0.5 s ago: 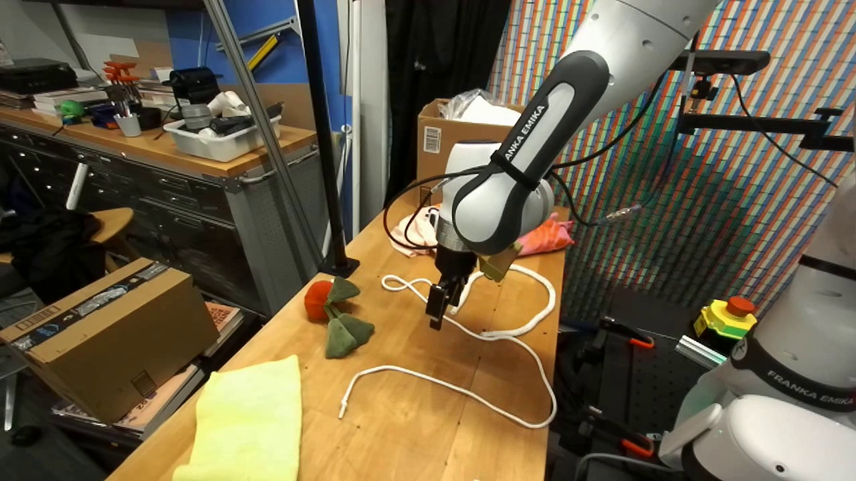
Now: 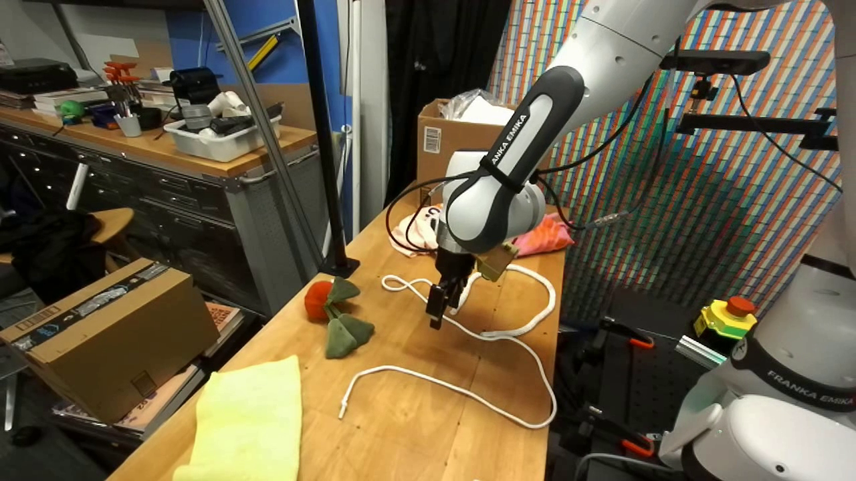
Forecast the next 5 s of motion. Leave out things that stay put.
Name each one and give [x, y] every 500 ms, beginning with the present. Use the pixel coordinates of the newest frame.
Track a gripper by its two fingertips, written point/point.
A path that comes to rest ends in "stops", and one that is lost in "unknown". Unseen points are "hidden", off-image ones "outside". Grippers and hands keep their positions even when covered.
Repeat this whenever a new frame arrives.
thin white rope: [463, 357] [463, 357] [463, 357] [463, 357] [463, 357] [461, 359] [457, 367] [452, 375] stops
gripper: [452, 307]/[436, 327] [459, 314]/[443, 334] [462, 317]/[447, 336] [463, 319]/[449, 338] [461, 324]/[449, 342] [460, 342]/[449, 362] [456, 362]/[447, 385] [446, 385]/[437, 411] [445, 387]/[437, 414] [462, 362]/[457, 390] [497, 330]/[503, 362]

